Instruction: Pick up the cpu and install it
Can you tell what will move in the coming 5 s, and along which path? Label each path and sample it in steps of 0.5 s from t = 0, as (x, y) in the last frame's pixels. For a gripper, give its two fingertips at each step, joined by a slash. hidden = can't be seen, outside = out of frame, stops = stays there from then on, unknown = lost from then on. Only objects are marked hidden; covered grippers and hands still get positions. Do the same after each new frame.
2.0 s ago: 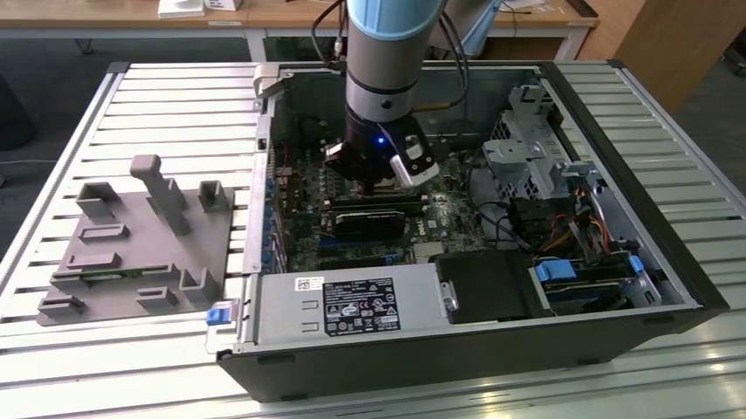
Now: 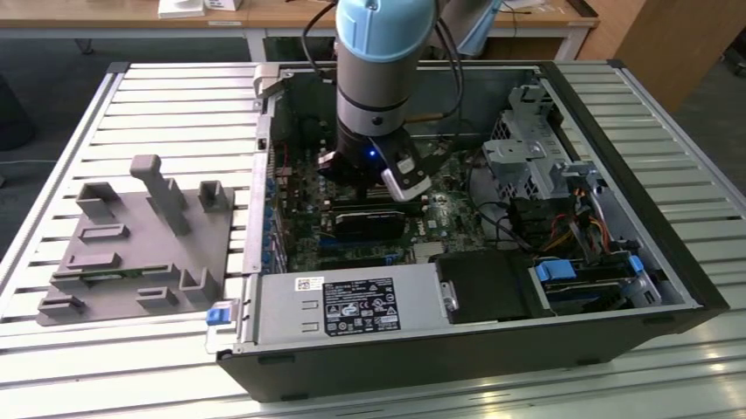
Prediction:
gripper: (362, 210)/(362, 210) (360, 210)/(359, 210) (359, 209)/(359, 209) (358, 207)/(358, 207) (358, 206)/(357, 206) (356, 206)/(356, 206) (356, 206)/(355, 206) (356, 206)/(355, 206) (356, 204)/(355, 204) (356, 200)/(355, 200) (356, 196)/(355, 196)

